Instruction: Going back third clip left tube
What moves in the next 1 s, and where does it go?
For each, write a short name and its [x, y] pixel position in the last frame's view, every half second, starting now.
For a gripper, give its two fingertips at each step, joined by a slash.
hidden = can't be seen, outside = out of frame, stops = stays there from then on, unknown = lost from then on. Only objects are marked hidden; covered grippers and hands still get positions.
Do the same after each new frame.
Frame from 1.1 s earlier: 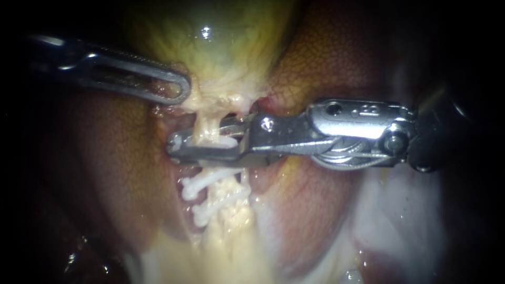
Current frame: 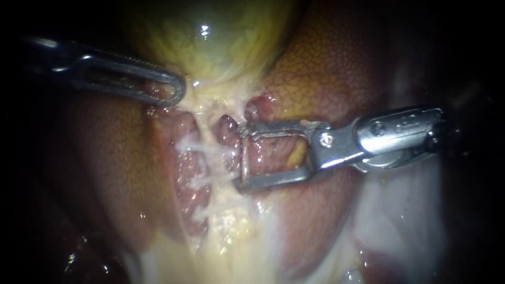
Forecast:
white surgical clip: [202, 148] [204, 149] [214, 155]
left gripper: [184, 92]/[182, 87] [183, 93]/[181, 88] [199, 98]/[197, 92]
right gripper: [241, 131]/[236, 186] [290, 136]/[292, 196] [302, 135]/[304, 196]

